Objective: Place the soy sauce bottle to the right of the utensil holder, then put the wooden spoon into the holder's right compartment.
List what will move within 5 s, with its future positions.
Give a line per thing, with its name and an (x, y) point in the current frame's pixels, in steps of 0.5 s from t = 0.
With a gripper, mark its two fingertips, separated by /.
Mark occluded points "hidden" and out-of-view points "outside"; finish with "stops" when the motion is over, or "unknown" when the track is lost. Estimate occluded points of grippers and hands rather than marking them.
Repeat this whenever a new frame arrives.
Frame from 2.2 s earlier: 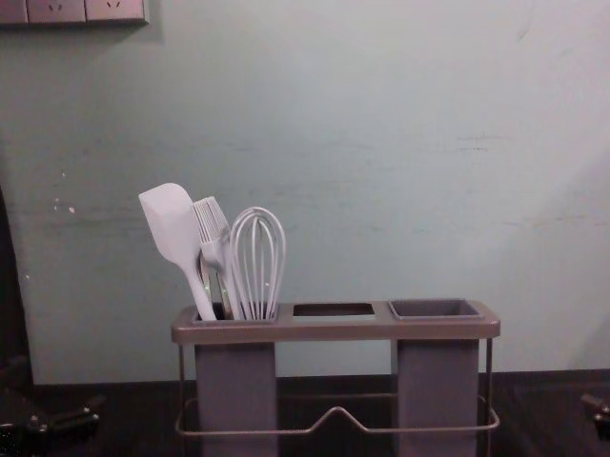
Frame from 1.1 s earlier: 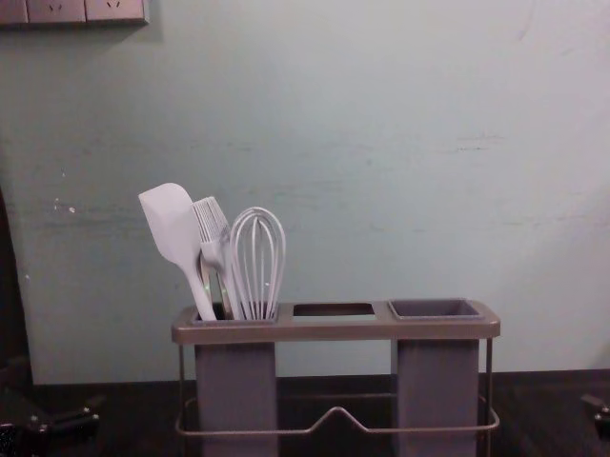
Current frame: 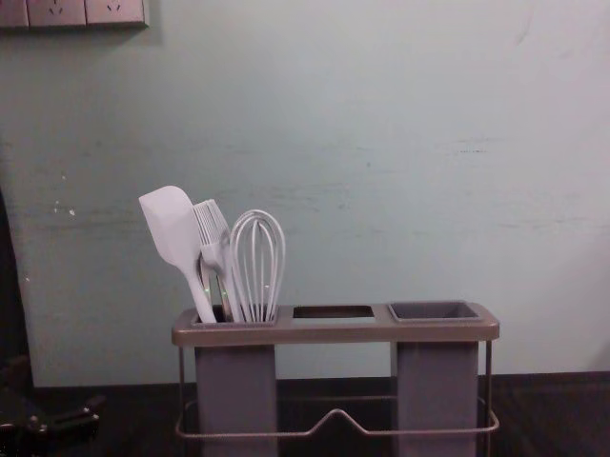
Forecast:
robot's right gripper: outside outside outside outside outside (606, 427)/outside outside outside outside outside outside

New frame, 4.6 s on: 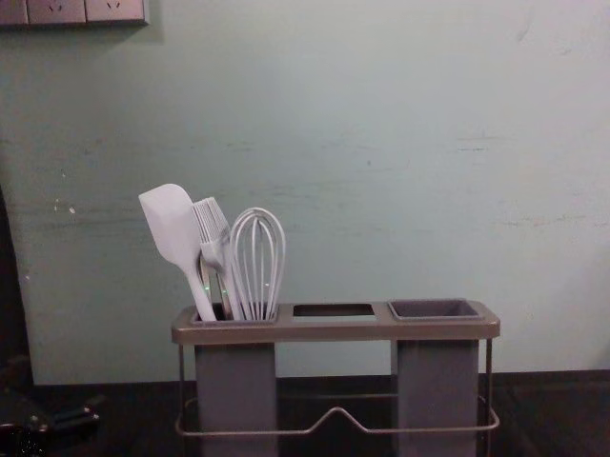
soy sauce bottle with red cap: hidden hidden (579, 384) (557, 382) (539, 380) (534, 383) (530, 388) stops
robot's right gripper: outside (602, 320)/outside (558, 309)/(581, 298) (532, 308)/(555, 297) (517, 311)/(540, 300) (513, 314)/(536, 302) (504, 287)/(546, 268) (501, 250)/(562, 223) (504, 262)/(567, 229) (480, 336)/(544, 290) (457, 422)/(522, 368)

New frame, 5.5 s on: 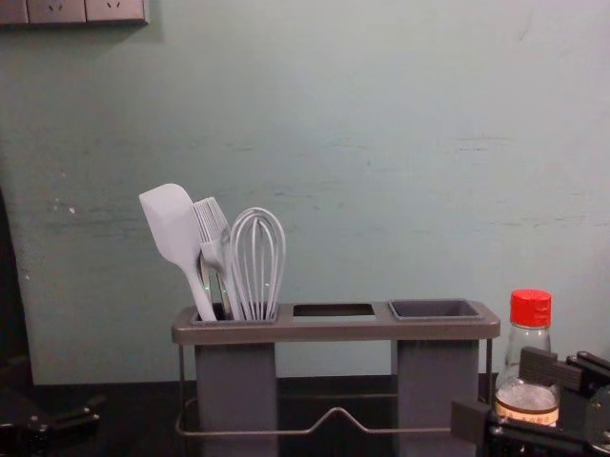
robot's right gripper: (457, 418)/(523, 364) outside outside outside outside outside outside outside outside outside outside

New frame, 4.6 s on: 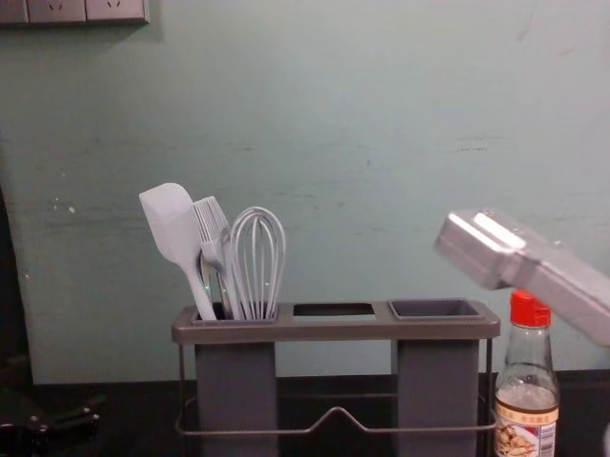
wooden spoon: hidden hidden hidden hidden (545, 354) (537, 304) (532, 271) (528, 254) (506, 166) (456, 133) (431, 149)
robot's right gripper: outside outside outside outside (464, 375)/(523, 336) (430, 217)/(496, 177) (445, 189)/(517, 155) (446, 187)/(517, 153) (432, 78)/(501, 50) (395, 61)/(461, 33) (375, 79)/(439, 52)

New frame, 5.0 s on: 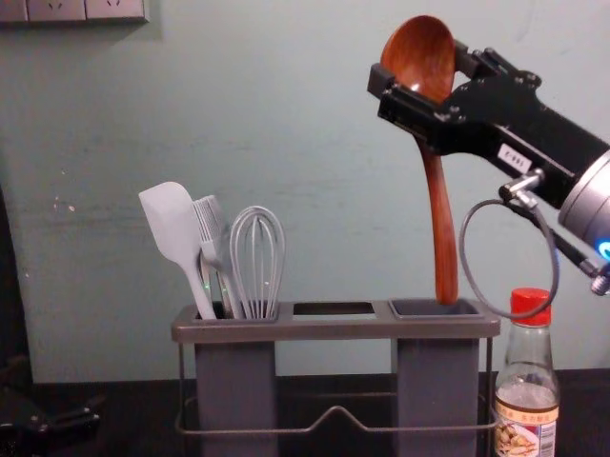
wooden spoon: (431, 149) (419, 187) (417, 236) (419, 267) (431, 300) (422, 323) (412, 336) stops
robot's right gripper: (375, 79)/(439, 52) (365, 112)/(429, 84) (364, 166)/(428, 137) (369, 197)/(433, 167) (379, 211)/(446, 181) (382, 143)/(463, 112) (482, 139)/(574, 106) outside outside (590, 357)/outside (576, 351)/outside

